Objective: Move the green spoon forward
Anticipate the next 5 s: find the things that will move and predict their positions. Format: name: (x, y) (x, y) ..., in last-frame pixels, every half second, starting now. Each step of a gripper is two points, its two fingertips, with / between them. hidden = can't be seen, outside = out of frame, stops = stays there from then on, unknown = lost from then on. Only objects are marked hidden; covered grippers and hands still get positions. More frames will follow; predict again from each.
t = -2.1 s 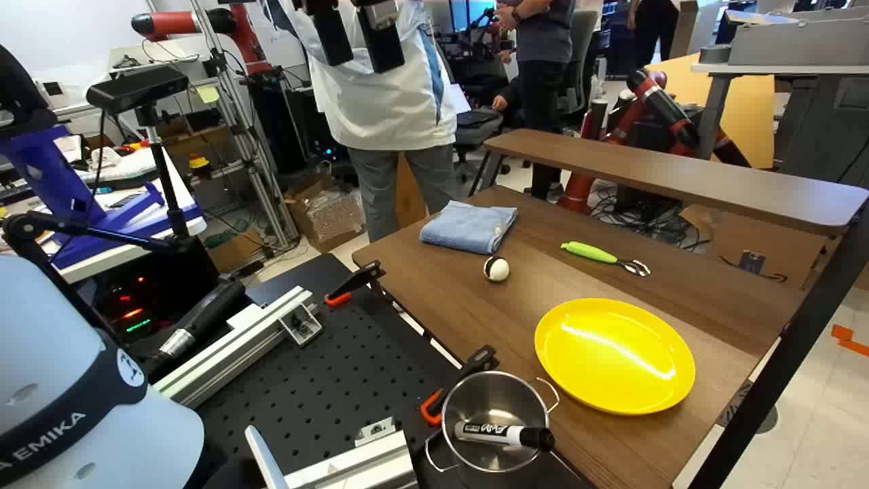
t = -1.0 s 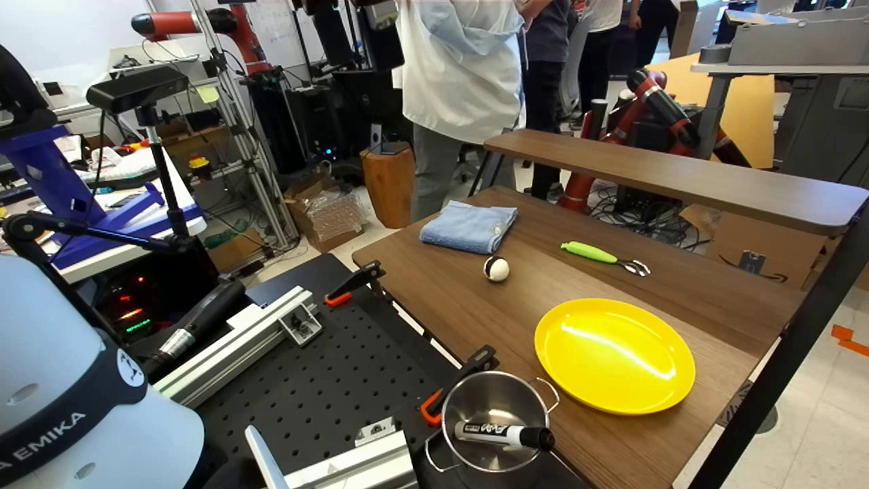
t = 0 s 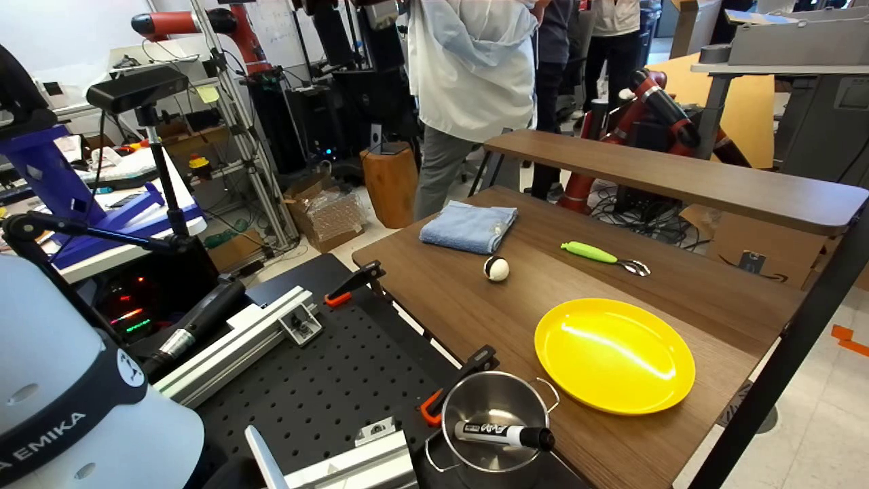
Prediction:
gripper: (393, 66)/(347, 63) (440, 79)/(372, 92) (529, 87)/(439, 106) (585, 124)/(495, 138) (594, 127)/(504, 140) (589, 128)/(501, 142) (600, 145)/(524, 157) (610, 180)/(545, 188) (612, 204)/(551, 208) stops

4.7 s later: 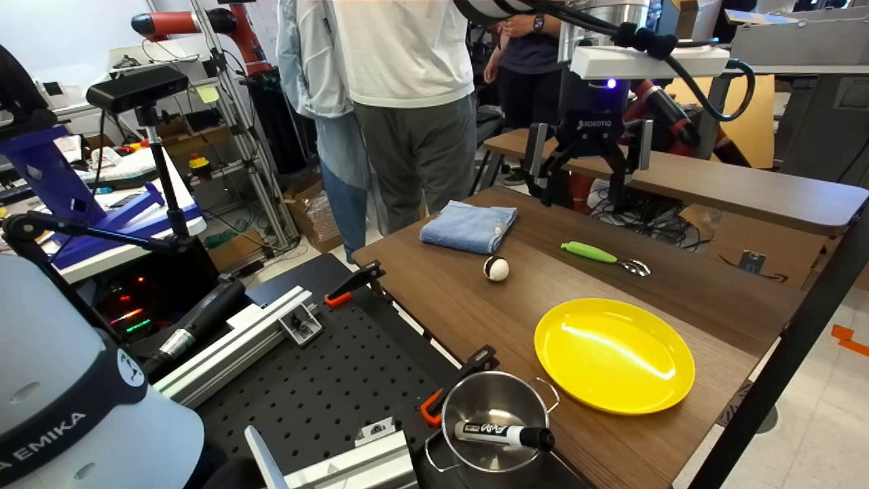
green-handled spoon: (606, 258) (606, 258) (606, 258) (606, 258) (606, 258) (603, 263) (601, 265) (591, 262) (564, 259) (537, 256) (506, 254)
gripper: (614, 202)/(551, 206) (618, 201)/(558, 209) (612, 215)/(561, 232) (607, 229)/(563, 248) (608, 232)/(567, 250) (602, 249)/(573, 261) (597, 257)/(588, 261) (597, 257)/(588, 261) (582, 258)/(573, 262) (546, 248)/(537, 252) (493, 252)/(486, 257)

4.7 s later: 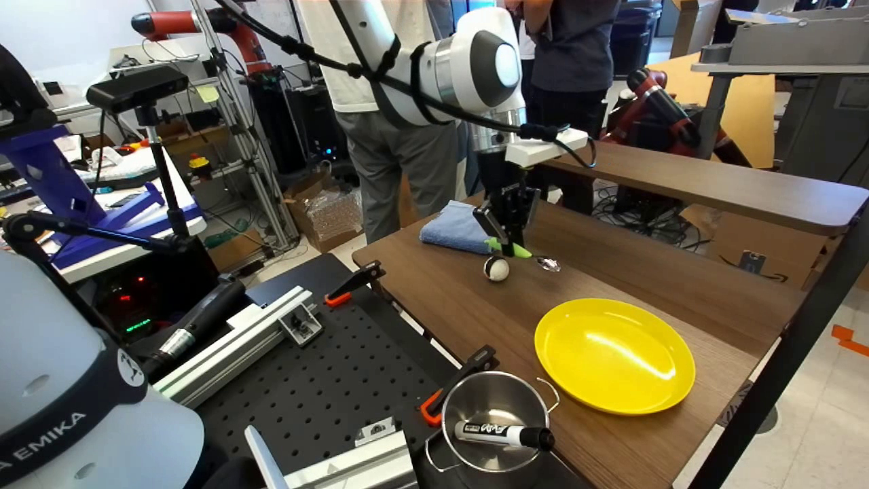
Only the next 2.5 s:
green-handled spoon: (524, 254) (491, 254) (458, 254) (446, 261) (443, 265) (444, 268)
gripper: (519, 250)/(511, 255) (477, 253)/(470, 258) (454, 251)/(447, 256) (441, 258)/(434, 262) (441, 263)/(434, 267) (451, 254)/(429, 268)

